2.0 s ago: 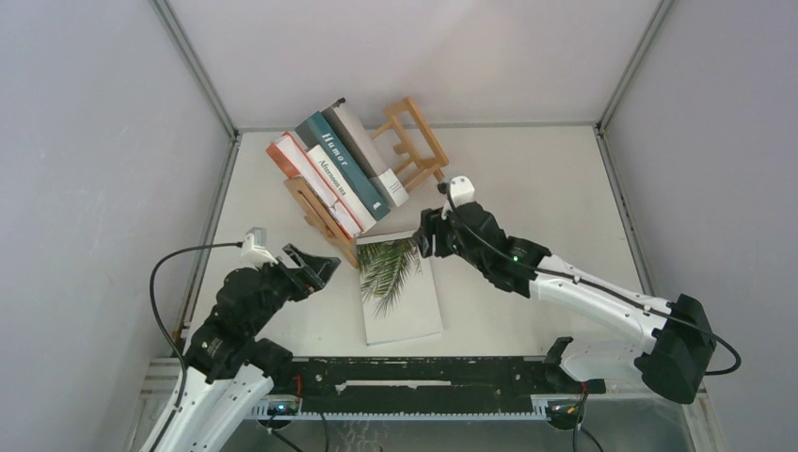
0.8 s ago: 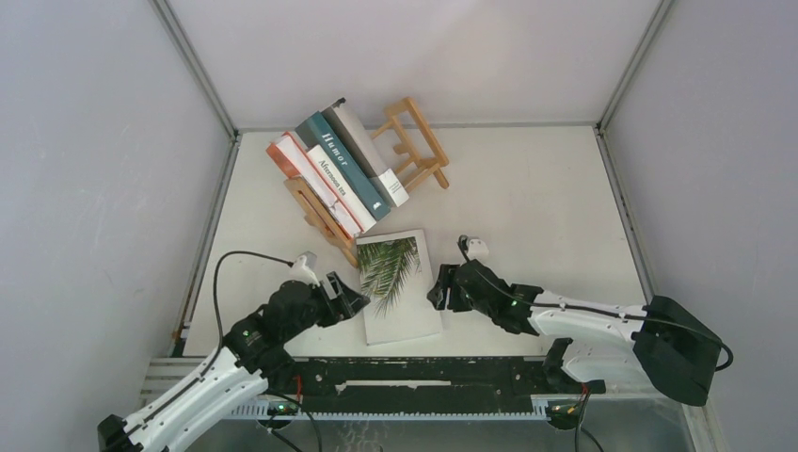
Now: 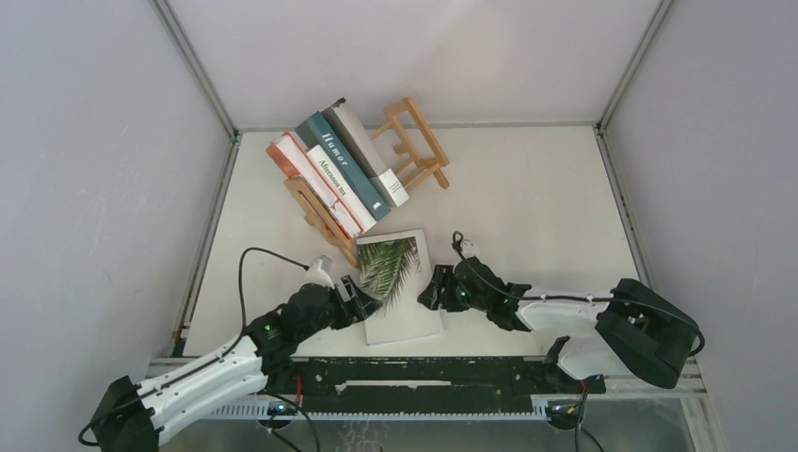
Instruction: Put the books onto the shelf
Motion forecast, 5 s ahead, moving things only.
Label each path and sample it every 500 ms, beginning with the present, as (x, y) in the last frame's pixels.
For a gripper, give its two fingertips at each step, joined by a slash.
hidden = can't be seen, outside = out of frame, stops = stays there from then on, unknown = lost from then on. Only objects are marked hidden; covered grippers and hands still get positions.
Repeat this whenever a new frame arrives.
white book with palm leaf cover: (399, 287) (395, 285) (394, 285) (395, 285) (398, 286) (408, 289) (416, 290) (425, 291) (433, 292) (438, 294) (437, 298)
robot's left gripper: (359, 311)/(380, 303) (362, 313)/(382, 305) (362, 311)/(381, 304) (363, 311)/(383, 306) (371, 315)/(394, 313) (382, 316)/(404, 316) (387, 306)/(406, 304) (381, 314)/(400, 309) (383, 316)/(403, 309) (391, 317)/(412, 309) (407, 313)/(424, 304)
robot's right gripper: (420, 298)/(437, 298) (412, 299)/(428, 299) (412, 296)/(425, 297) (411, 294)/(424, 296) (416, 293)/(429, 295) (431, 294)/(441, 296) (452, 297)/(452, 297) (461, 298)/(461, 298) (470, 297)/(470, 297) (471, 302)/(471, 302) (471, 310)/(471, 310)

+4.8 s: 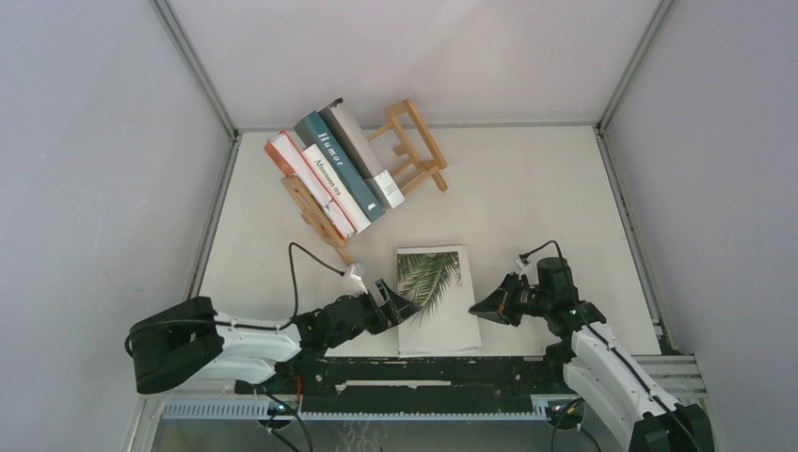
white book with palm leaf cover: (438, 298) (437, 296) (438, 295) (442, 294) (446, 293) (447, 289) (443, 269) (432, 216) (419, 153) (408, 103) (396, 84)
robot's left gripper: (400, 314)/(419, 305) (414, 315)/(428, 307) (419, 316)/(428, 312) (427, 316)/(435, 313) (433, 316)/(441, 314) (434, 313)/(443, 311) (430, 299)/(439, 297) (428, 247)/(438, 246) (409, 182)/(422, 179) (413, 136)/(426, 132) (400, 131)/(413, 127)
robot's right gripper: (471, 310)/(471, 310) (471, 309)/(471, 309) (471, 311)/(471, 311) (476, 315)/(476, 315) (476, 315)/(480, 320) (480, 310)/(485, 317) (482, 305)/(488, 313) (485, 273)/(493, 282) (486, 236)/(497, 244) (499, 162)/(514, 169) (520, 134)/(535, 142)

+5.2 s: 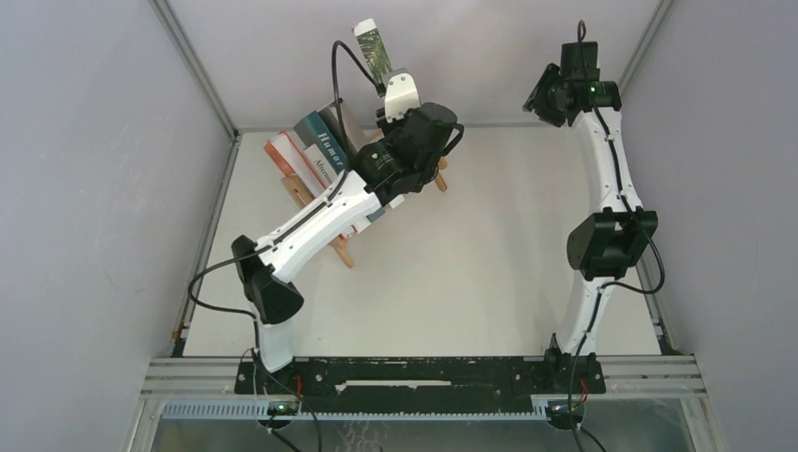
white book with palm leaf cover: (388, 84) (391, 93) (383, 97) (380, 104) (383, 124) (384, 132) stops
robot's left gripper: (395, 127)/(407, 122) (398, 130)/(409, 127) (387, 125)/(397, 121) (384, 133)/(394, 129) (388, 152)/(397, 148) (388, 157)/(396, 152) (386, 163)/(399, 155) (382, 165)/(401, 153) (386, 152)/(407, 140) (382, 134)/(405, 120) (328, 144)/(352, 124)
robot's right gripper: (525, 109)/(540, 117) (523, 86)/(537, 92) (477, 100)/(498, 95) (488, 136)/(507, 134) (487, 141)/(505, 139) (485, 151)/(503, 149) (484, 150)/(501, 149) (482, 149)/(499, 148) (481, 148)/(498, 146) (473, 150)/(489, 148) (449, 132)/(458, 131)

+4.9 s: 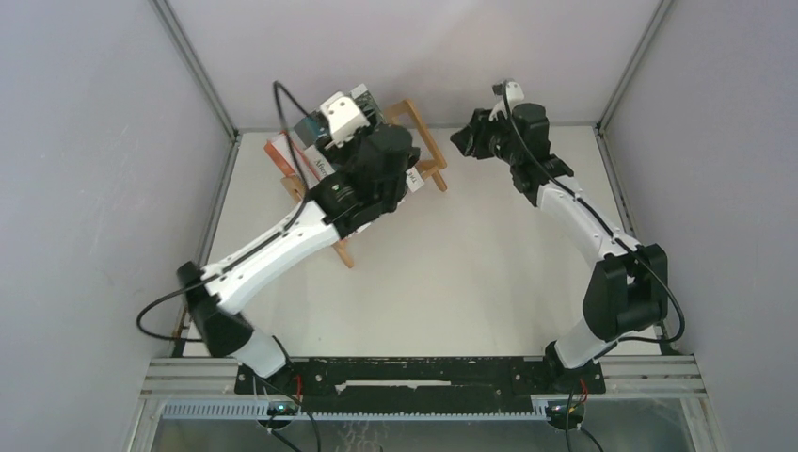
robot's left gripper: (336, 138)/(361, 119) (278, 186)/(300, 166) (278, 205)/(299, 188) (287, 216)/(309, 200) (286, 226)/(306, 210) (287, 230)/(307, 214) (285, 229)/(305, 214) (285, 229)/(304, 213) (287, 229)/(306, 213) stops
robot's right gripper: (453, 137)/(463, 136) (410, 124)/(411, 124) (402, 129)/(402, 129) (399, 128)/(399, 128) (383, 136)/(383, 136) (380, 135)/(380, 135) (386, 138)/(386, 138) (382, 152)/(382, 152) (381, 155)/(381, 155) (379, 157)/(379, 157) (383, 159)/(385, 160)

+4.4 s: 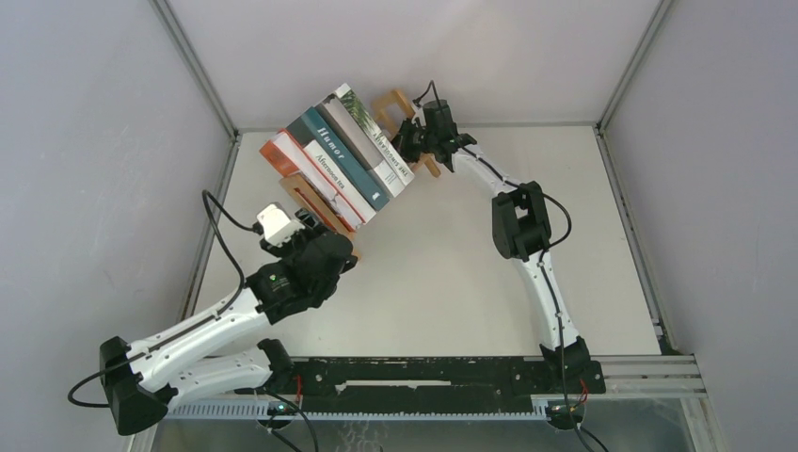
robot's left gripper: (290, 228)/(310, 213) (291, 228)/(311, 213) (290, 228)/(309, 212) (285, 233)/(310, 210) (277, 227)/(309, 205) (244, 218)/(282, 203) (227, 232)/(264, 213) (246, 243)/(273, 218) (253, 244)/(275, 217) (258, 246)/(279, 219) (260, 241)/(279, 214)
robot's right gripper: (379, 157)/(379, 157) (382, 158)/(383, 159) (394, 156)/(400, 157) (407, 142)/(415, 143) (430, 151)/(445, 151) (486, 156)/(507, 159) (497, 175)/(521, 177) (438, 151)/(457, 146) (427, 139)/(443, 132) (420, 132)/(436, 125) (417, 134)/(427, 129)

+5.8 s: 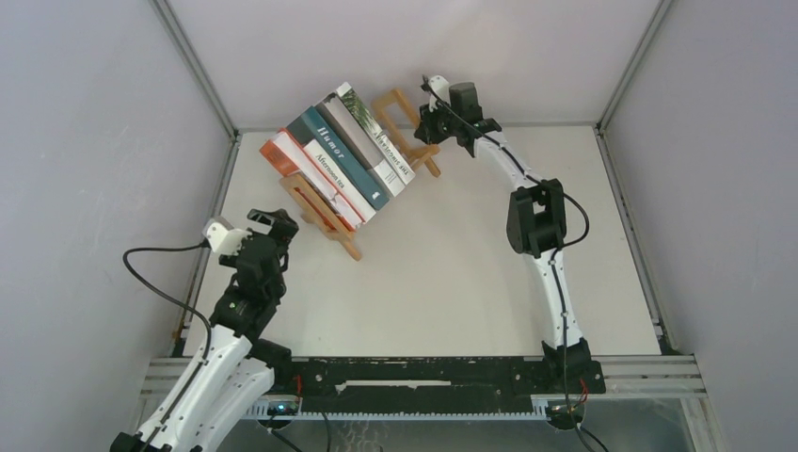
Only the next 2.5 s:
white book with palm leaf cover: (375, 134) (381, 134) (397, 134) (415, 137) (423, 140) (423, 140)
wooden book shelf: (360, 176) (369, 174) (386, 170) (406, 169) (413, 169) (413, 169)
orange and white book: (311, 182) (314, 174) (323, 158) (338, 147) (345, 144) (345, 144)
white Afternoon tea book: (339, 181) (339, 176) (345, 164) (357, 158) (363, 156) (363, 156)
teal Humor book: (339, 159) (343, 154) (356, 146) (372, 142) (380, 141) (380, 141)
grey book with white label: (360, 146) (366, 144) (379, 140) (397, 140) (404, 141) (404, 141)
robot's right gripper: (419, 134)/(423, 132) (429, 137)/(434, 135) (452, 149)/(456, 148) (476, 168)/(481, 168) (480, 173)/(488, 174) (476, 174)/(496, 177)

